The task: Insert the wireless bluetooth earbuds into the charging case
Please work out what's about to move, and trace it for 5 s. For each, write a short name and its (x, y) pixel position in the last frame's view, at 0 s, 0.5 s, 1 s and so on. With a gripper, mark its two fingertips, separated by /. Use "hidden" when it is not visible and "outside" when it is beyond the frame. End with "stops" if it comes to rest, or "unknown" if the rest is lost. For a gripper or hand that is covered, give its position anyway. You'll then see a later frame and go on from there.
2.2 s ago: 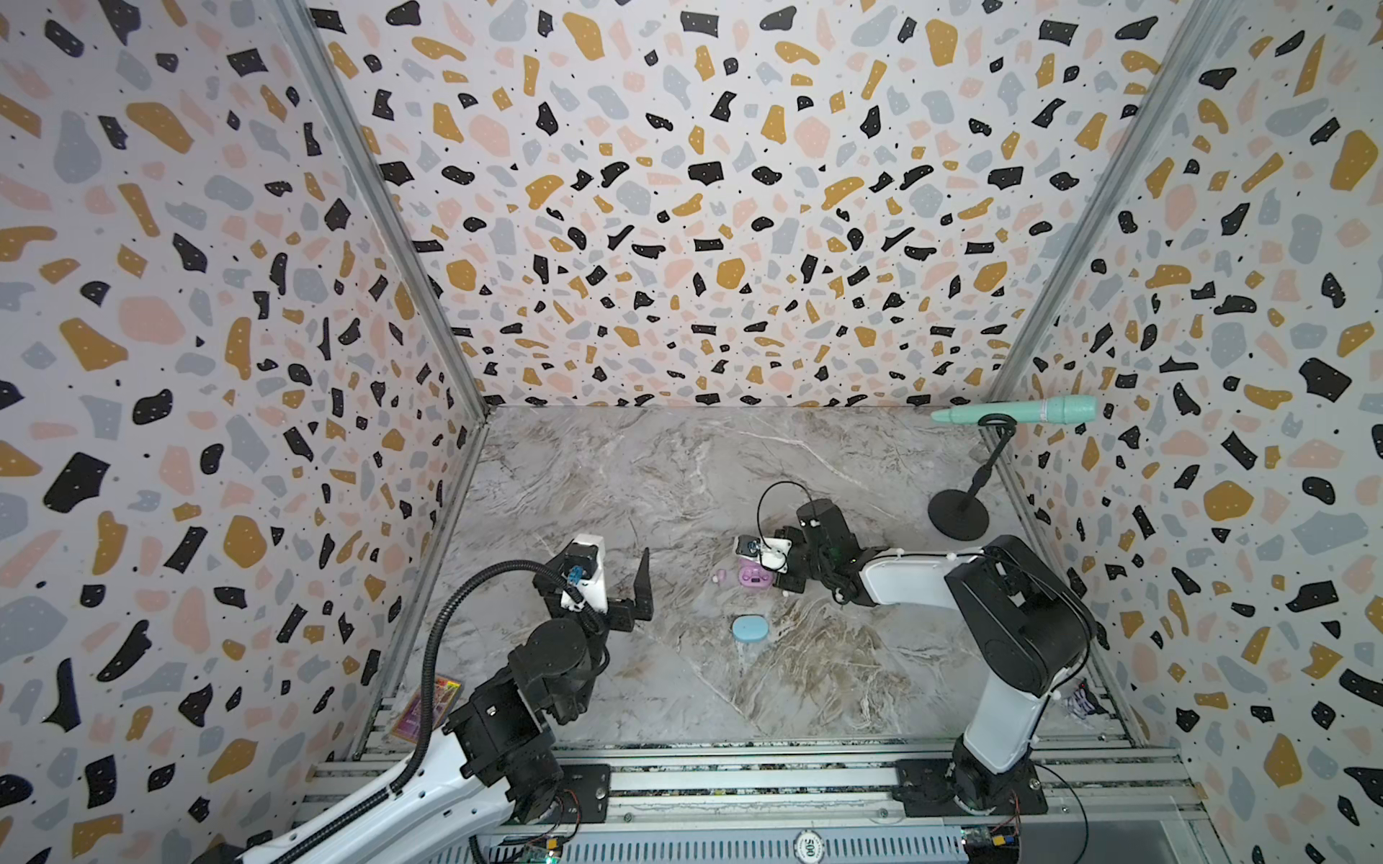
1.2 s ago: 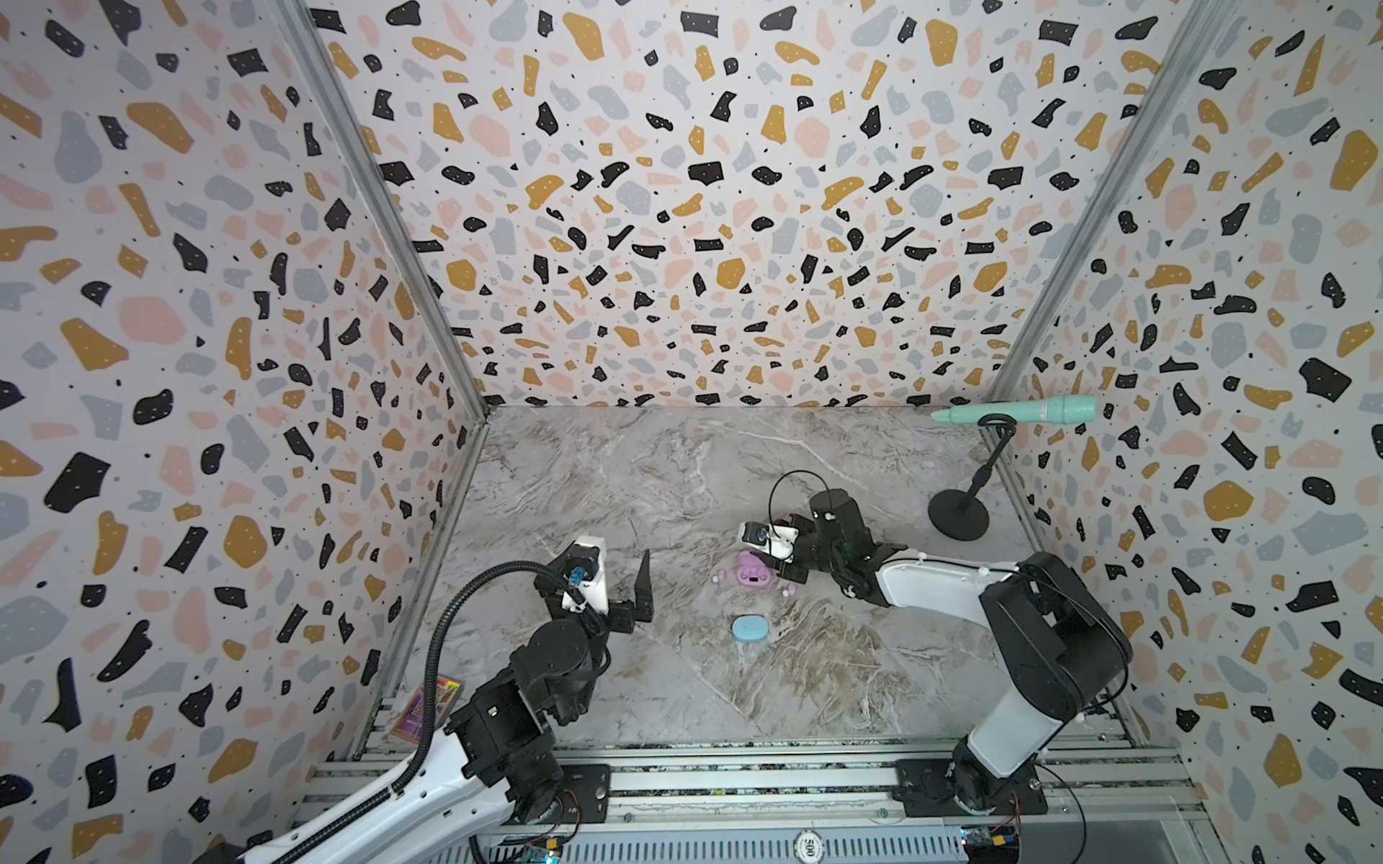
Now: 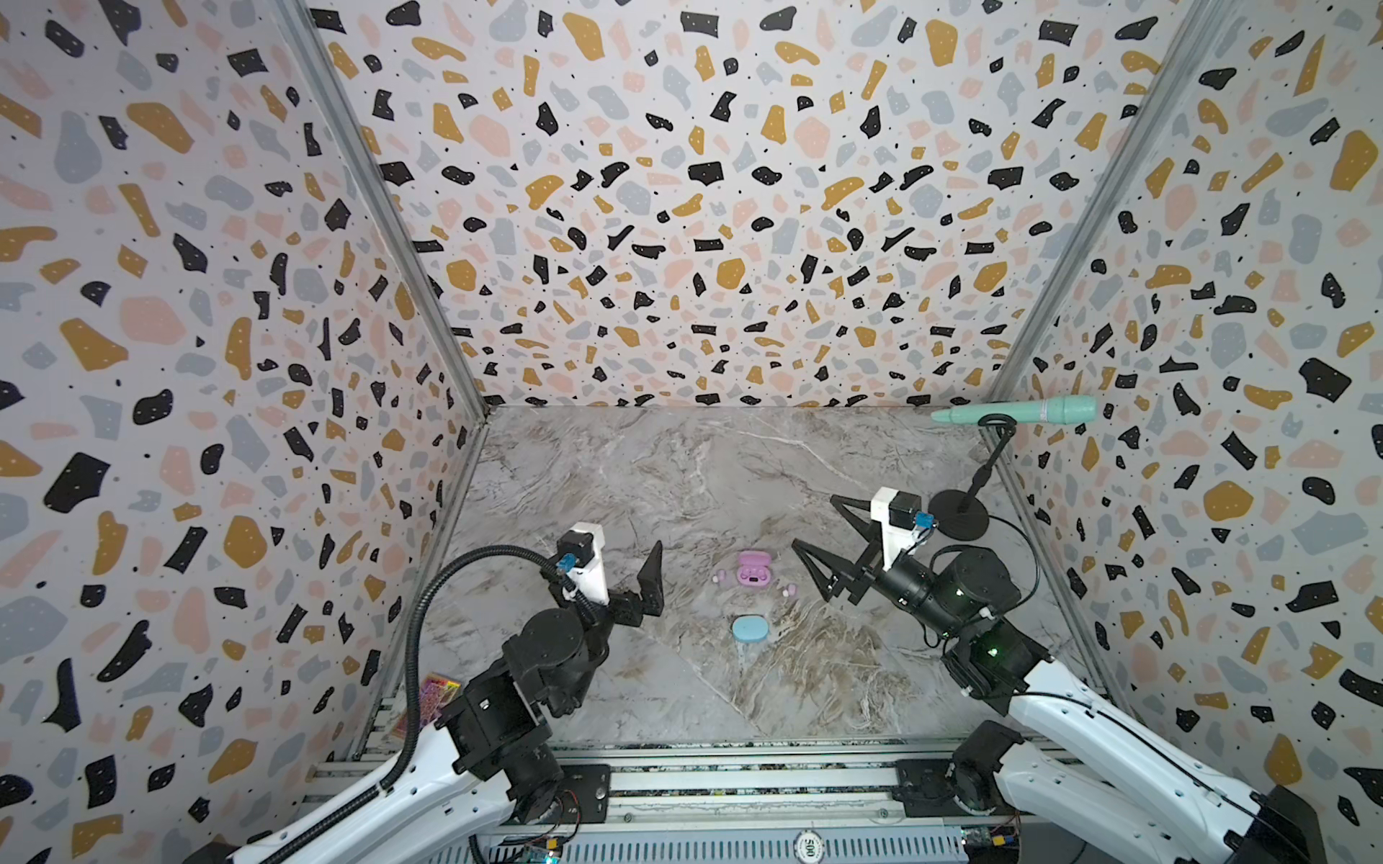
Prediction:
robot's left gripper: (594, 535)/(659, 545) (620, 514)/(685, 529) (638, 529)/(698, 551) (641, 540)/(699, 562) (643, 542)/(701, 565) (645, 543)/(703, 566) (646, 543)/(703, 567) (646, 543)/(703, 567) stops
robot's right gripper: (801, 545)/(835, 504) (790, 546)/(825, 527) (785, 583)/(821, 578) (783, 587)/(807, 589) (784, 578)/(802, 582) (785, 581)/(799, 584) stops

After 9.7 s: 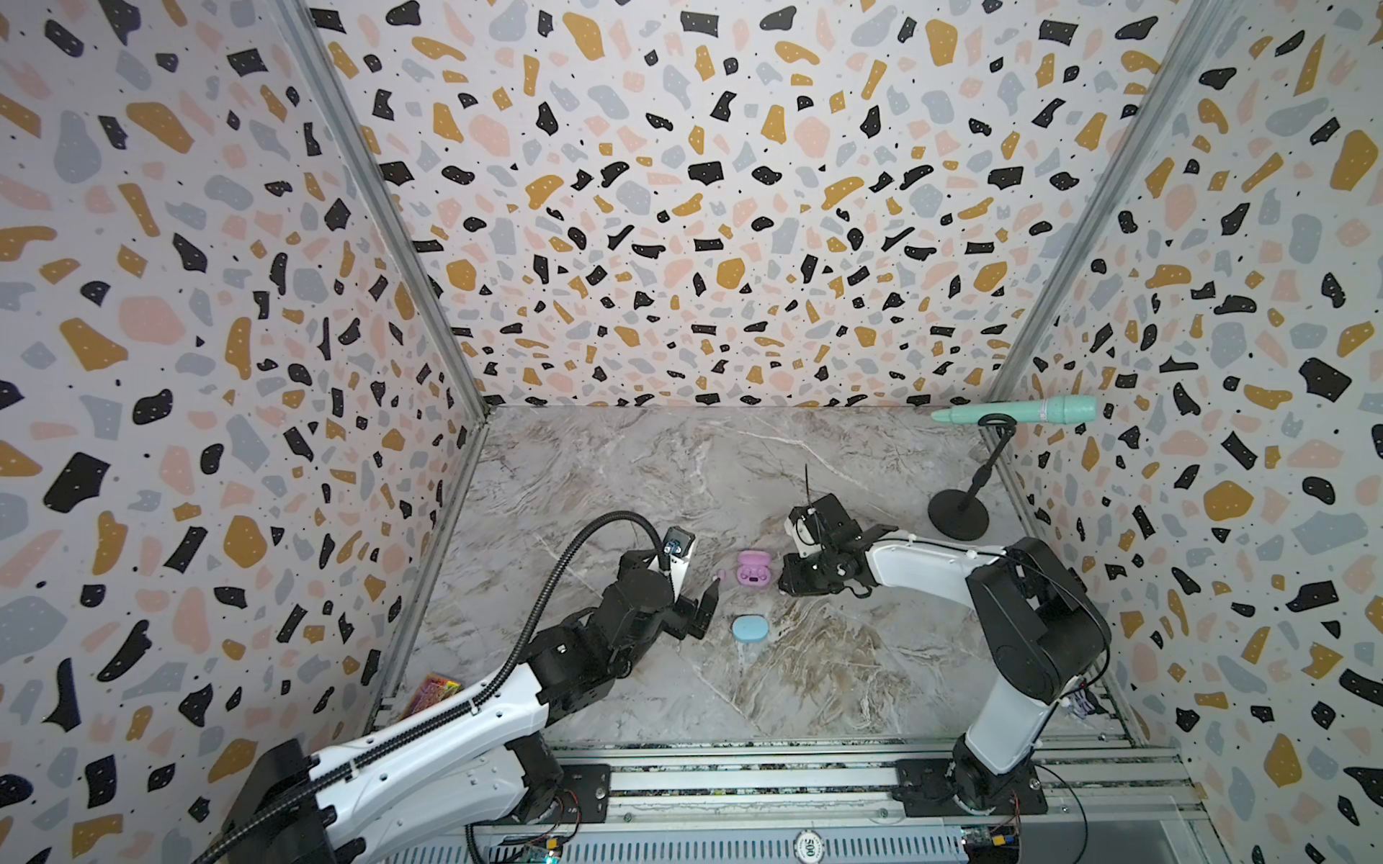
robot's right gripper: (776, 583)/(785, 582) (773, 583)/(783, 582) (771, 585)/(780, 584) (775, 583)/(783, 582) (774, 574)/(782, 573) (761, 561)/(769, 559) stops

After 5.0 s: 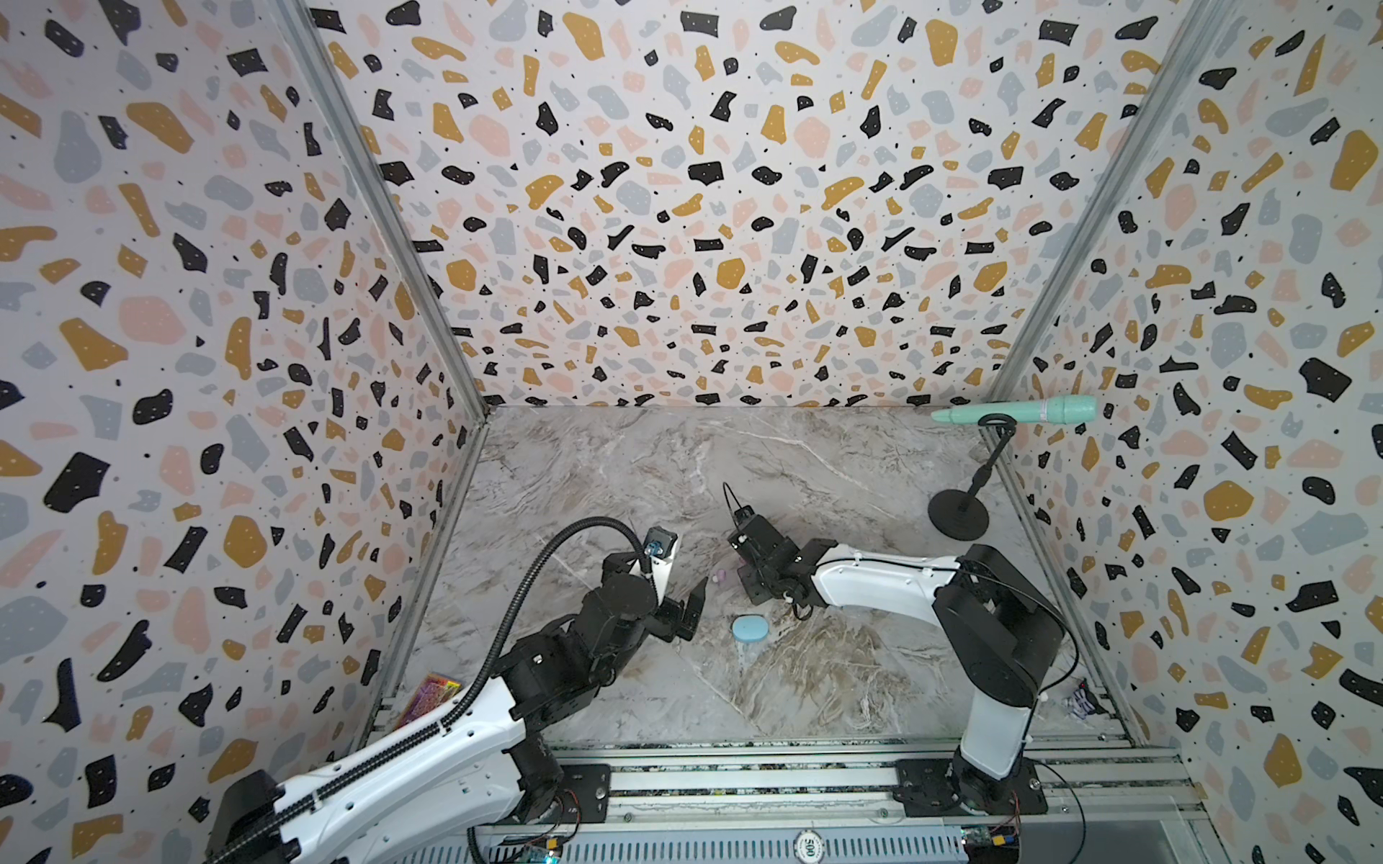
robot's left gripper: (648, 554)/(704, 580) (648, 554)/(704, 580) (649, 554)/(704, 580) (649, 554)/(704, 580) (649, 554)/(705, 580) (650, 554)/(705, 581) (650, 555)/(706, 581) (631, 547)/(690, 569) (601, 553)/(664, 567) stops
robot's right gripper: (754, 569)/(760, 567) (755, 569)/(762, 566) (755, 569)/(761, 566) (754, 572)/(763, 568) (752, 573)/(764, 567) (749, 574)/(763, 568) (746, 569)/(763, 561) (723, 568)/(757, 558) (708, 569)/(733, 570) (702, 568)/(721, 572) (706, 571)/(722, 575)

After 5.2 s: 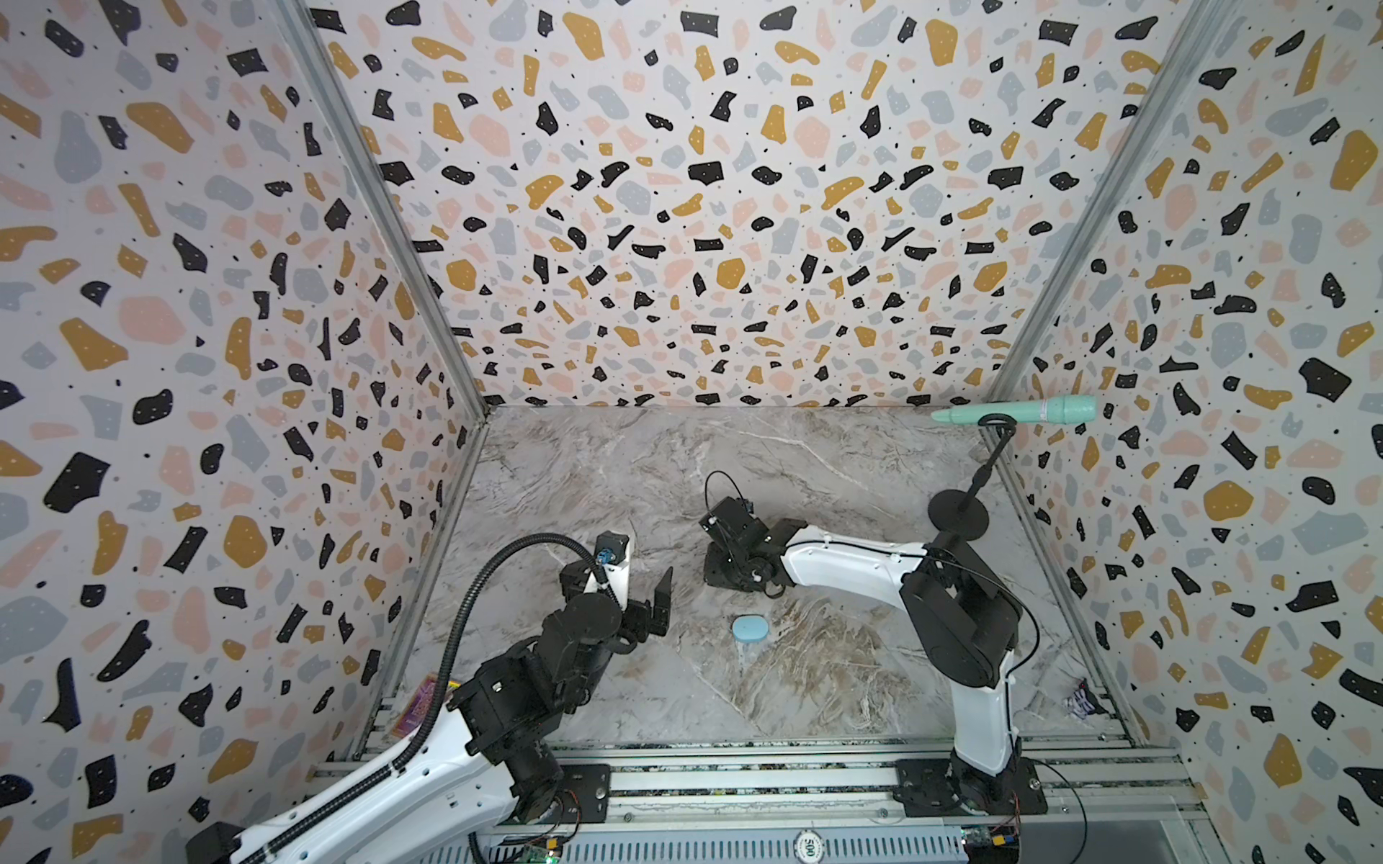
robot's right gripper: (707, 569)/(723, 573) (711, 571)/(725, 574) (714, 572)/(724, 574) (713, 571)/(721, 573) (711, 570)/(719, 572) (707, 569)/(716, 571) (707, 569)/(714, 570) (706, 567)/(712, 568) (715, 560)/(721, 561) (733, 572)/(739, 573) (735, 570)/(742, 571)

